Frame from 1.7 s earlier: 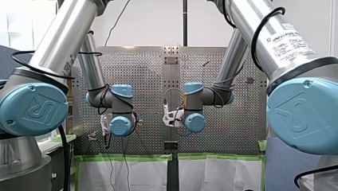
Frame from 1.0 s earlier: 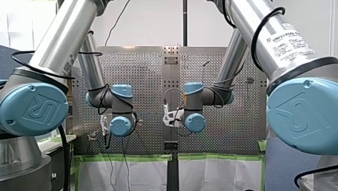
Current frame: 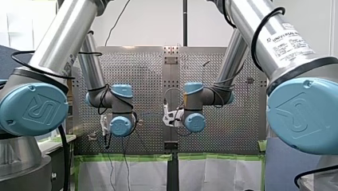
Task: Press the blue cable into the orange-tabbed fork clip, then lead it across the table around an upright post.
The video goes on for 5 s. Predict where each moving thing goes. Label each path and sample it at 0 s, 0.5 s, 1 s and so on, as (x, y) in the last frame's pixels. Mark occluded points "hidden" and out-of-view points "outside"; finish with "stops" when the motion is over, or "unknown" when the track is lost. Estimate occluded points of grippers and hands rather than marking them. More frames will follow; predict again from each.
blue cable: (126, 153) (126, 154) (126, 155) (127, 151) (125, 144) (120, 140) (115, 145) (115, 149) (116, 153) (116, 157) (115, 160)
robot's left gripper: (133, 117) (136, 118) (139, 121) (143, 112) (135, 103) (125, 97) (118, 108) (119, 111) (119, 114) (118, 123) (120, 128)
robot's right gripper: (181, 112) (178, 115) (173, 120) (174, 121) (167, 99) (163, 93) (161, 108) (160, 116) (162, 131) (166, 146) (168, 142)

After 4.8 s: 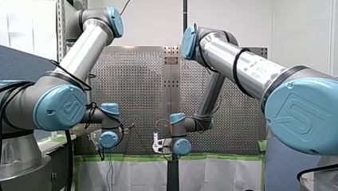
robot's left gripper: (120, 127) (119, 133) (113, 146) (114, 152) (115, 142) (115, 136) (116, 134) (118, 134) (119, 132) stops
robot's right gripper: (167, 143) (171, 142) (171, 140) (169, 136) (168, 136) (168, 137) (169, 136) (170, 136) (171, 136) (175, 139) (174, 133)

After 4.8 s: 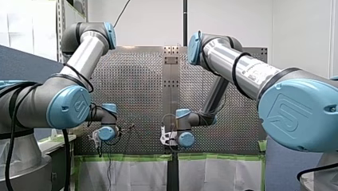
blue cable: (114, 156) (114, 155) (114, 153) (114, 153) (116, 153) (121, 154) stops
robot's left gripper: (119, 131) (118, 129) (118, 128) (117, 129) (117, 135) (119, 136) (120, 130) (124, 130) (125, 130) stops
robot's right gripper: (175, 136) (176, 130) (178, 127) stops

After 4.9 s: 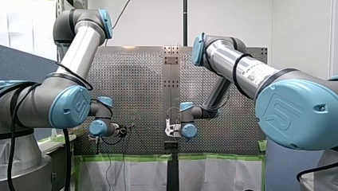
robot's left gripper: (125, 131) (127, 132) (126, 132) (130, 134) (132, 136) (140, 129) (151, 122) (147, 126) (143, 128) (138, 126) (140, 126)

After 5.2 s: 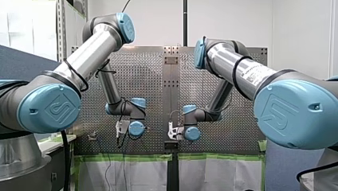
blue cable: (126, 154) (126, 154) (126, 154) (126, 153) (126, 153) (126, 154) (126, 153) (126, 153) (126, 150) (127, 147) (127, 144)
robot's left gripper: (140, 126) (140, 126) (139, 126) (142, 123) (142, 129) (142, 129) (142, 128) (146, 127) (151, 119) (150, 112) (150, 100)
robot's right gripper: (182, 132) (182, 132) (182, 132) (182, 132) (181, 133) (181, 133) (181, 133) (182, 133) (182, 128) (183, 120) (182, 104)

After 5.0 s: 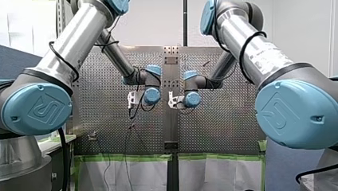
blue cable: (127, 144) (128, 137) (130, 131) (131, 127) (132, 124) (134, 121) (135, 120) (136, 118) (138, 119) (140, 118) (142, 115)
robot's left gripper: (150, 100) (149, 83) (149, 71) (150, 65) (155, 58) (164, 55) (168, 56) (175, 57) (182, 64) (187, 63) (189, 51)
robot's right gripper: (182, 104) (182, 86) (182, 66) (189, 47) (200, 40) (206, 41) (209, 40) (213, 42) (220, 42) (226, 46) (232, 53)

